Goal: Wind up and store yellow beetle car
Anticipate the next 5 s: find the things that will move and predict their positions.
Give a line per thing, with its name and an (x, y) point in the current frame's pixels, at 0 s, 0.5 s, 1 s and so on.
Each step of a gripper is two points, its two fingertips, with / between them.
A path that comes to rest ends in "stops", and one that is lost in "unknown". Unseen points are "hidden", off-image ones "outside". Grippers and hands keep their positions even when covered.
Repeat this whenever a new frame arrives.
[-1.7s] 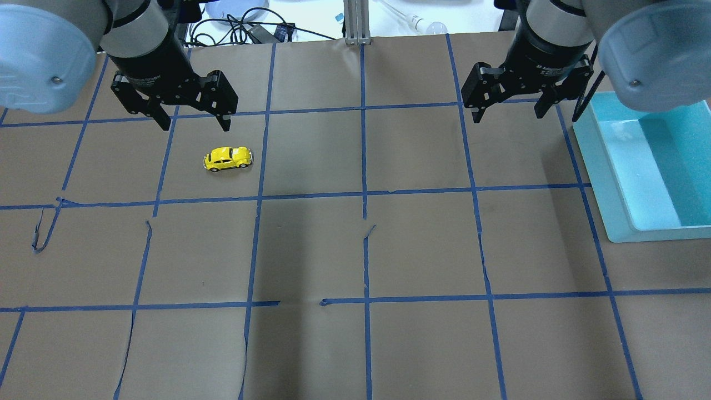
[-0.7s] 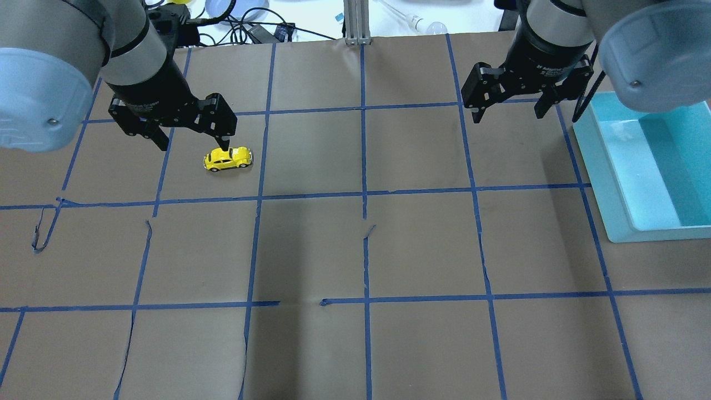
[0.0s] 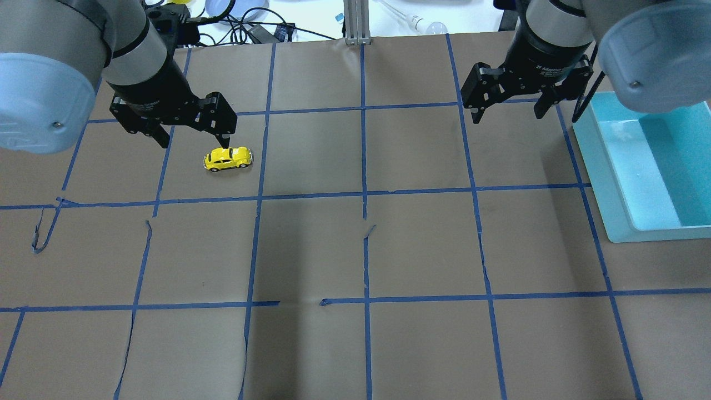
robot's left gripper: (171, 144)/(226, 144) (169, 143)/(224, 143) (169, 146)/(224, 146) (170, 146)/(224, 145) (171, 145)/(226, 144) (172, 145)/(227, 144) (176, 137)/(229, 132) (173, 149)/(220, 124) (194, 166)/(217, 127) (208, 167)/(218, 131) (218, 168)/(221, 135)

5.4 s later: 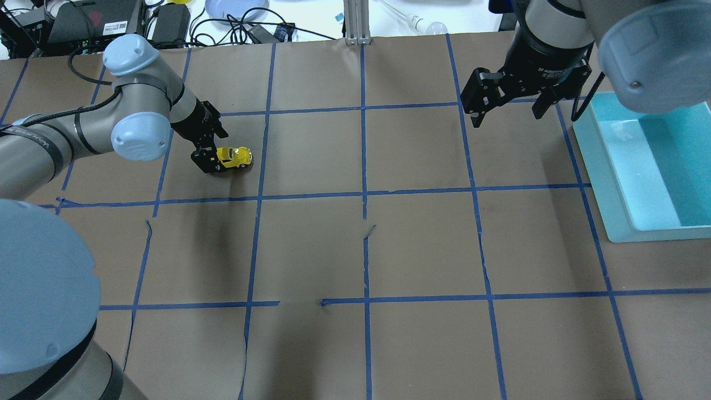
yellow beetle toy car: (228, 159) (228, 159) (235, 157) (243, 154) (251, 151) (251, 156) (251, 158) (246, 160) (239, 161) (230, 164) (218, 166)
robot's left gripper: (224, 170)/(225, 139) (229, 174)/(230, 145) (231, 165)/(231, 150) (243, 154)/(243, 139) (255, 159)/(255, 145) (255, 164)/(257, 149) (255, 166)/(257, 151) (253, 168)/(255, 154) (244, 169)/(246, 154) (233, 171)/(236, 157) (219, 175)/(222, 160)

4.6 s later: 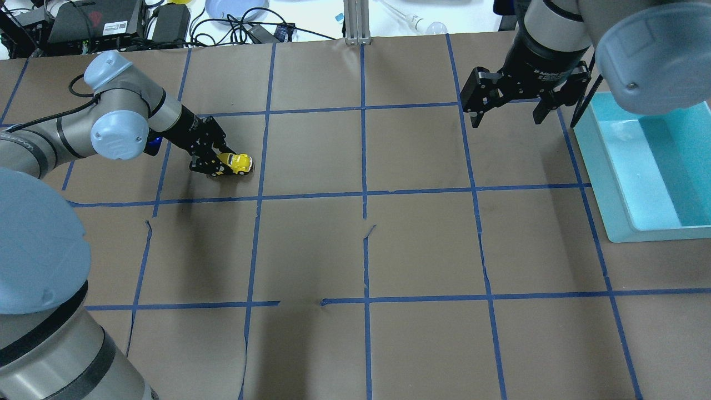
yellow beetle toy car: (228, 164) (216, 166) (207, 168) (199, 170) (255, 171) (358, 171) (462, 171) (543, 171) (558, 171) stops
robot's left gripper: (232, 172)/(234, 158) (217, 175)/(220, 160) (208, 177)/(211, 162) (197, 180)/(201, 166) (193, 181)/(198, 158) (180, 170)/(190, 139) (160, 125)/(190, 92) (137, 119)/(185, 94) (124, 121)/(181, 108) (154, 129)/(211, 119) (165, 142)/(222, 133)
robot's right gripper: (476, 122)/(533, 119) (476, 122)/(533, 119) (475, 122)/(533, 119) (475, 122)/(533, 119) (475, 122)/(533, 119) (475, 122)/(533, 119) (475, 122)/(531, 120) (472, 122)/(528, 120) (471, 126)/(526, 124) (470, 136)/(520, 124) (477, 155)/(505, 124)

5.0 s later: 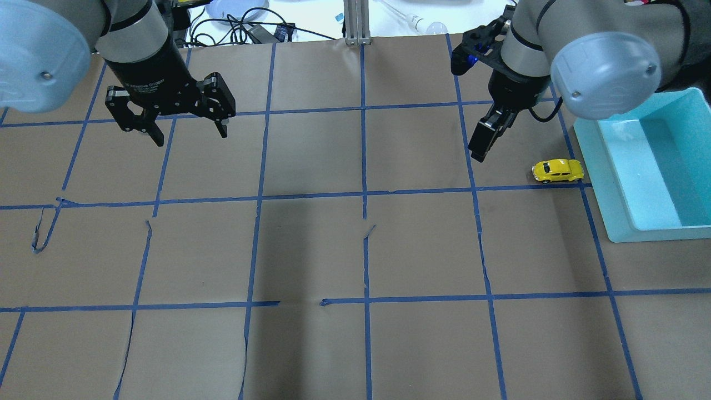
yellow beetle toy car: (558, 171) (558, 171) (558, 171) (558, 171) (558, 172) (558, 173) (557, 170) (554, 152) (568, 132) (609, 138) (650, 144)
robot's left gripper: (165, 142)/(222, 133) (168, 141)/(225, 137) (176, 145)/(232, 141) (182, 155)/(238, 151) (177, 156)/(233, 153) (176, 155)/(232, 152) (172, 153)/(227, 151) (167, 153)/(222, 151) (167, 153)/(222, 151) (167, 152)/(222, 150) (163, 148)/(217, 149)
robot's right gripper: (477, 155)/(505, 124) (509, 184)/(510, 148) (563, 179)/(553, 143) (569, 177)/(555, 144) (563, 180)/(549, 149) (562, 181)/(551, 157) (558, 176)/(551, 161) (550, 155)/(544, 139) (563, 127)/(556, 110) (599, 124)/(591, 107) (662, 139)/(653, 122)

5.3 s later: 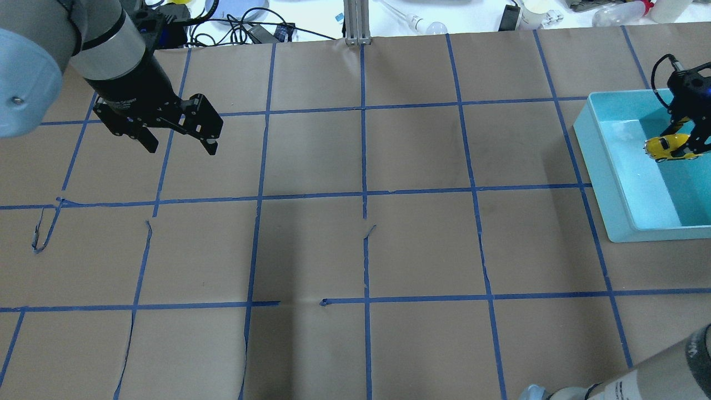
yellow beetle toy car: (673, 148) (667, 159) (653, 178) (648, 181) stops
robot's right gripper: (676, 152)/(667, 135) (665, 174)/(655, 158) (657, 182)/(648, 166) (662, 184)/(648, 160) (685, 168)/(668, 132) outside/(695, 97) outside (697, 117)/(690, 71) (589, 114)/(606, 73) (505, 123)/(539, 87) (469, 122)/(521, 99)

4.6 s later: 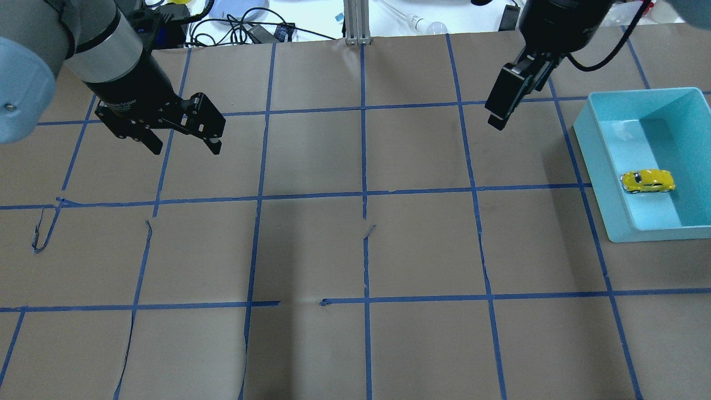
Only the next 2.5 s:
robot's right gripper: (496, 125)/(532, 89) (467, 120)/(522, 100) (471, 99)/(536, 95) (477, 94)/(543, 91) stops

